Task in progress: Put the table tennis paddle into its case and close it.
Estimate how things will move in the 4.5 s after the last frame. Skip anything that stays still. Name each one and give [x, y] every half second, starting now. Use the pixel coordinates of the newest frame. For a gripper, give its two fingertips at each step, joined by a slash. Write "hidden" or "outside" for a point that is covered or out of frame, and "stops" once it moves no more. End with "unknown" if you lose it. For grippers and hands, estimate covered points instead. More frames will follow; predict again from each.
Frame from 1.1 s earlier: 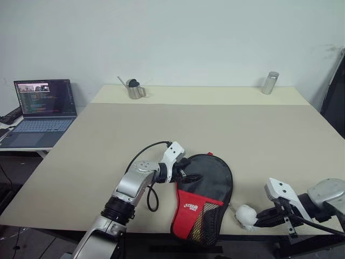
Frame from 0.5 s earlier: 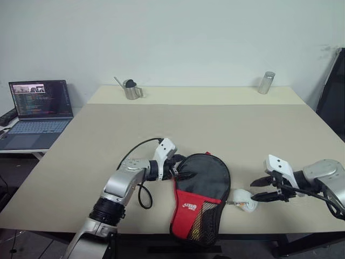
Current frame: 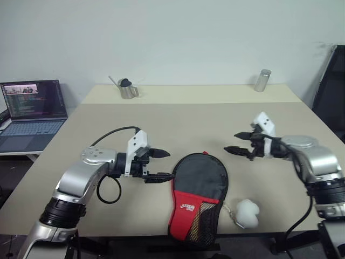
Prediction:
black and red paddle case: [199, 199] [199, 195] [196, 192] [193, 188] [195, 181] [196, 182] [198, 182] stops
white plush keychain: [247, 213] [248, 213] [244, 210] [240, 206] [236, 190] [237, 190] [238, 191] [240, 196] [243, 202] [251, 235]
left gripper: [171, 155]/[175, 176] [164, 151]/[171, 171] [161, 148]/[168, 168] [160, 147]/[169, 166] [167, 148]/[176, 167] [184, 151]/[193, 168] [198, 153]/[207, 169] [198, 155]/[207, 172] [198, 157]/[208, 174] [197, 158]/[206, 175]
right gripper: [233, 135]/[224, 148] [221, 146]/[213, 154] [213, 148]/[209, 153] [205, 148]/[203, 151] [202, 142]/[200, 146] [232, 152]/[228, 162] [255, 163]/[249, 179] [250, 178]/[246, 193] [245, 194]/[242, 208] [251, 228]/[251, 244]

